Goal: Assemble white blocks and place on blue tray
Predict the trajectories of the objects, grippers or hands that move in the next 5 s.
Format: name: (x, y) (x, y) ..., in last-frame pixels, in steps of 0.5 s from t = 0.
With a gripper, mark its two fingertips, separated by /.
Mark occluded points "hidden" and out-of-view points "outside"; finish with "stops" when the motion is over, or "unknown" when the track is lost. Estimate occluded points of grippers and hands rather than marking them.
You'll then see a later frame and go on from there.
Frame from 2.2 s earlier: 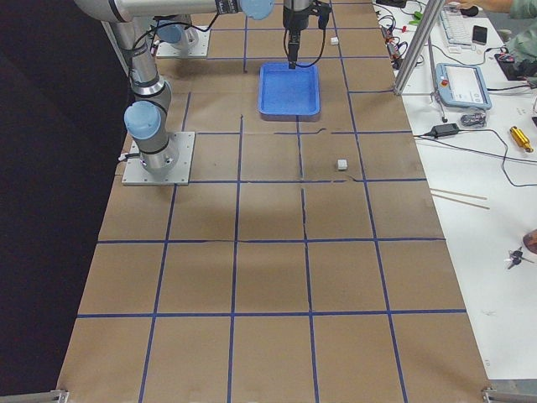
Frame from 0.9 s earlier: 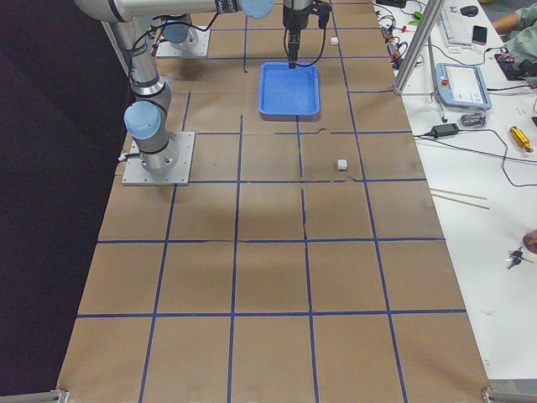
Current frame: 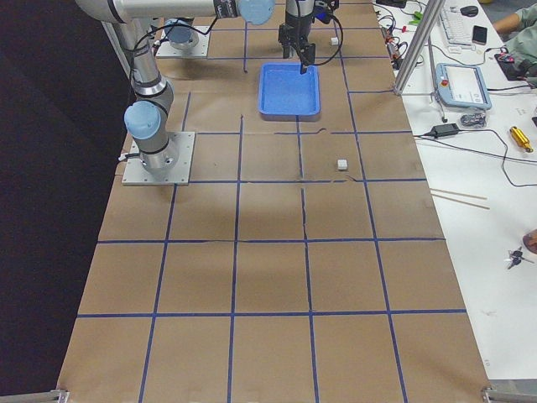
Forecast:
white block: (334, 40) (334, 40) hidden hidden hidden (332, 33) (319, 48) (302, 67) (288, 84) (285, 88) (285, 88)
robot's left gripper: (329, 19)/(313, 23) (339, 32)/(322, 34) (343, 37)/(327, 39) (339, 42)/(329, 43) (338, 37)/(332, 38) (336, 35)/(329, 36) (322, 49)/(315, 50) (303, 71)/(295, 71) (291, 84)/(284, 84) (292, 85)/(281, 85) (297, 59)/(279, 60)
robot's right gripper: (287, 60)/(303, 74) (289, 87)/(313, 99) (304, 111)/(332, 114) (320, 118)/(348, 116) (327, 133)/(353, 131) (334, 149)/(358, 148) (335, 159)/(358, 159) (333, 163)/(355, 163) (330, 163)/(352, 163) stops

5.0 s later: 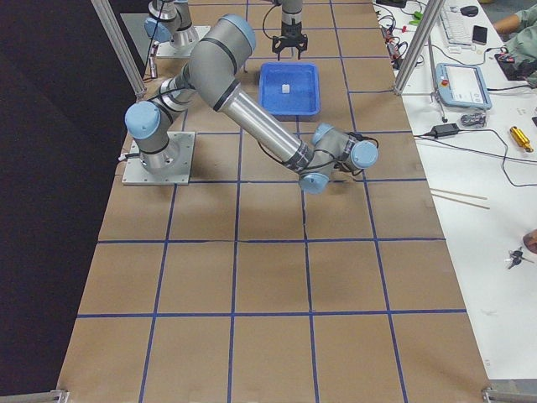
white block: hidden hidden hidden hidden hidden hidden (321, 93) (312, 94) (302, 94) (291, 95) (286, 95)
robot's left gripper: (297, 61)/(280, 62) (288, 19)/(269, 23) (281, 1)/(268, 10) outside outside stops
robot's right gripper: (330, 166)/(349, 166) (335, 168)/(346, 168) (338, 167)/(346, 167) (342, 165)/(350, 165) (350, 148)/(359, 147) (341, 121)/(349, 120) (319, 97)/(328, 96) (302, 92)/(309, 92) (288, 95)/(296, 95) (285, 95)/(292, 95) (282, 94)/(289, 94)

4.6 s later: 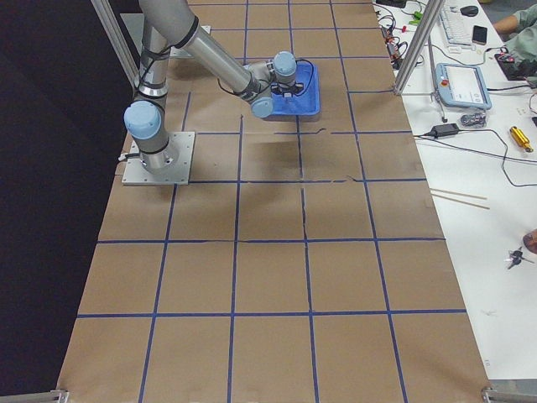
robot's right gripper: (284, 95)/(291, 95) (282, 94)/(289, 94) (281, 95)/(288, 95) (282, 96)/(289, 95) (283, 96)/(290, 96) (283, 96)/(290, 96) (281, 95)/(291, 95) (278, 94)/(297, 95) (280, 91)/(299, 92) (287, 85)/(306, 89) (295, 87)/(312, 98)

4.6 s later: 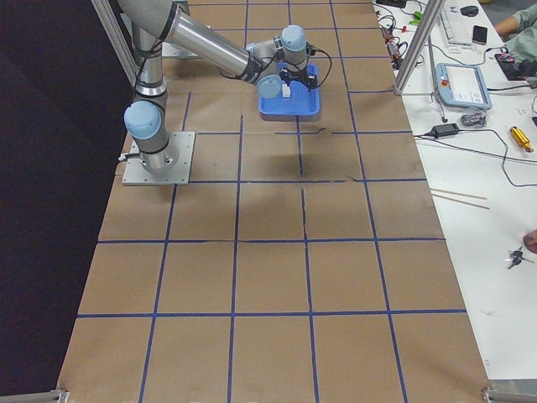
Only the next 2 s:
robot's right gripper: (289, 85)/(309, 90) (298, 87)/(313, 100) (301, 80)/(305, 97) (298, 60)/(297, 76) (295, 54)/(293, 71)

